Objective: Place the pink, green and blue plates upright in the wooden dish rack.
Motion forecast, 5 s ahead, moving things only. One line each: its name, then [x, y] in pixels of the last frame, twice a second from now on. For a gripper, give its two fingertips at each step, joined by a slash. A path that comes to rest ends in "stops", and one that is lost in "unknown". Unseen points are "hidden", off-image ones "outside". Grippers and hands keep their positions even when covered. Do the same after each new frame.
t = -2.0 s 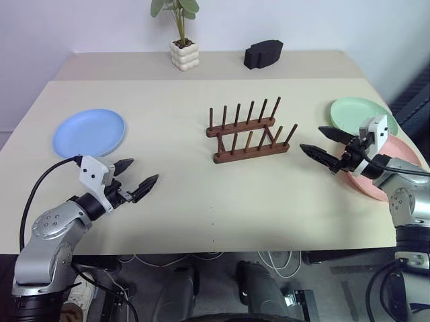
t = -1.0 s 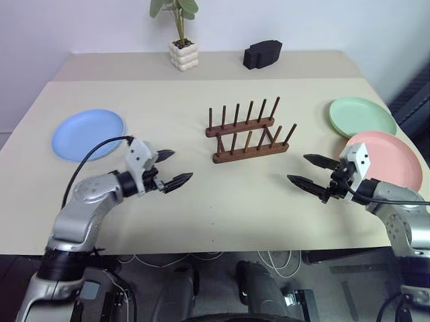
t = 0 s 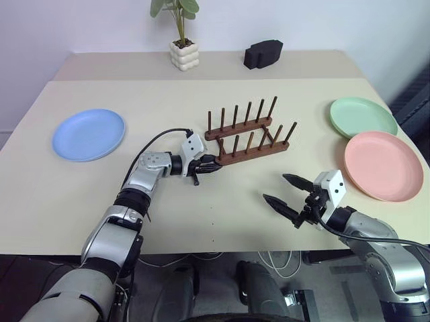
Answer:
wooden dish rack: [249, 134] [251, 148] [252, 156] [254, 156] [254, 156] [254, 156] [254, 156] [250, 144] [249, 137] stops
pink plate: [384, 166] [384, 166] [384, 166] [384, 166] [384, 166] [384, 166] [384, 166] [384, 166] [384, 166] [384, 166] [381, 157]
left gripper: [219, 158]/[222, 166] [214, 169]/[218, 178] [212, 172]/[216, 184] [213, 172]/[217, 183] [214, 175]/[217, 188] [215, 182]/[217, 189] [217, 184]/[218, 187] [216, 169]/[217, 171] [211, 162]/[212, 164] [222, 172]/[224, 174] [251, 189]/[252, 192]
right gripper: [282, 175]/[263, 195] [298, 180]/[279, 201] [301, 184]/[282, 204] [297, 186]/[278, 205] [292, 188]/[278, 203] [290, 190]/[283, 198] [287, 187]/[286, 189] [282, 168]/[280, 170] [285, 161]/[284, 163] [315, 165]/[307, 169] [355, 167]/[334, 171]

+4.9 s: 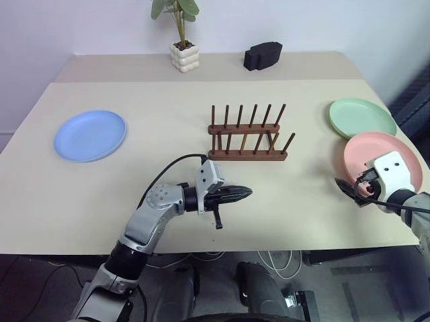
pink plate: [384, 166] [372, 121] [361, 76] [324, 47] [294, 66] [282, 87] [289, 94] [288, 101] [288, 108] [288, 112] [288, 112]
left gripper: [251, 190]/[253, 193] [251, 188]/[252, 191] [250, 186]/[251, 189] [247, 183]/[247, 186] [236, 177]/[237, 179] stops
right gripper: [357, 174]/[335, 178] [346, 136]/[329, 141] [335, 98]/[323, 103] [308, 70]/[300, 76] [300, 68]/[296, 70] [293, 83]/[288, 85] [302, 86]/[298, 87] [330, 92]/[317, 95] [358, 99]/[335, 102] [360, 119]/[337, 127] [353, 127]/[341, 135]

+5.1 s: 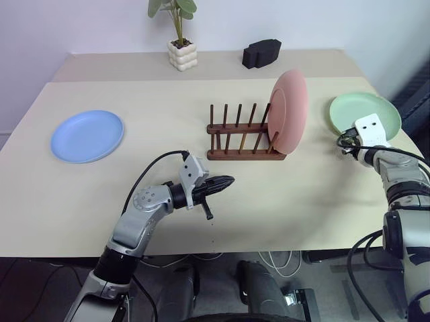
green plate: [365, 117] [370, 121] [370, 121] [380, 117] [390, 136] [391, 137] [393, 136] [396, 117] [396, 30] [338, 6] [272, 47]
left gripper: [233, 178]/[234, 180] [233, 178]/[234, 180] [234, 178]/[235, 180] [233, 177]/[234, 179] [232, 178]/[233, 180] [233, 178]/[235, 180] [234, 178]/[235, 180] [233, 177]/[235, 179] [231, 176]/[232, 178] [218, 170]/[219, 172] [215, 168]/[217, 170]
right gripper: [353, 127]/[343, 134] [355, 126]/[349, 132] [357, 129]/[341, 141] [359, 127]/[355, 131] [364, 125]/[353, 128] [369, 122]/[356, 127] [369, 127]/[362, 132] [368, 117]/[363, 121] [362, 58]/[356, 61] [347, 9]/[341, 10] [295, 37]/[290, 39]

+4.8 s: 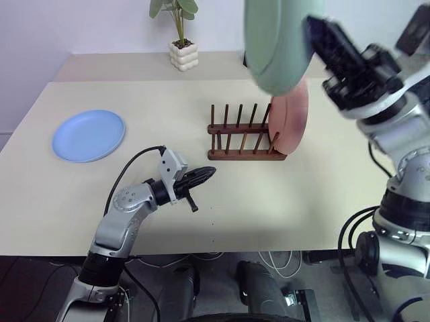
green plate: [282, 28] [257, 76] [257, 90] [257, 99] [257, 109] stops
blue plate: [89, 135] [89, 135] [89, 135] [89, 135] [89, 135] [89, 135] [89, 135] [89, 135] [87, 136] [110, 114] [153, 73]
left gripper: [215, 168]/[216, 170] [216, 169]/[217, 171] [216, 168]/[218, 170] [216, 167]/[217, 169] [216, 167]/[217, 169] [215, 165]/[216, 167] [137, 137]/[152, 133] [62, 133]/[77, 134] [45, 145]/[52, 150] [68, 115]/[72, 119] [109, 59]/[112, 62]
right gripper: [312, 15]/[306, 17] [270, 69]/[265, 70] [265, 79]/[261, 80] [267, 78]/[261, 78] [268, 76]/[261, 76] [273, 62]/[261, 64] [253, 70]/[237, 96] [234, 84]/[215, 123] [235, 86]/[215, 122] [228, 94]/[213, 132] [207, 103]/[200, 145]

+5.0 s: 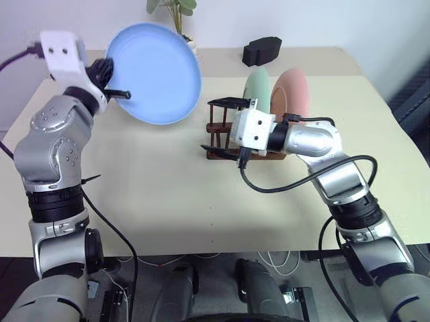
blue plate: [153, 73] [182, 80] [181, 86] [181, 67] [184, 46] [203, 62] [217, 80] [222, 83] [224, 86] [222, 78] [219, 71]
left gripper: [109, 59]/[112, 62] [139, 58]/[142, 61] [139, 64]/[142, 67] [59, 49]/[87, 41] [79, 99]/[112, 103] [132, 137]/[158, 153] [148, 139]/[173, 158] stops
right gripper: [207, 103]/[200, 145] [191, 111]/[190, 149] [187, 134]/[191, 140] [184, 119]/[187, 126] [190, 82]/[181, 89] [206, 72]/[197, 75] [216, 77]/[211, 78] [232, 82]/[204, 78] [233, 82]/[204, 78] [226, 73]/[207, 71] [219, 64]/[209, 64]

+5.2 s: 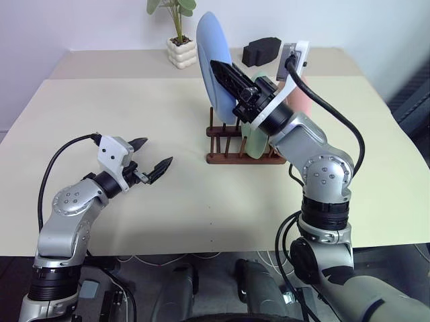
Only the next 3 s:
blue plate: [218, 68] [220, 77] [224, 87] [221, 106] [222, 114] stops
left gripper: [148, 138]/[173, 157] [148, 140]/[173, 158] [148, 142]/[173, 160] [148, 142]/[173, 160] [148, 142]/[173, 160] [148, 141]/[173, 159] [133, 145]/[159, 160]
right gripper: [216, 60]/[210, 61] [220, 60]/[215, 60] [224, 67]/[219, 68] [223, 72]/[216, 72] [229, 70]/[207, 63] [268, 19]/[239, 34] [341, 113]/[318, 128]

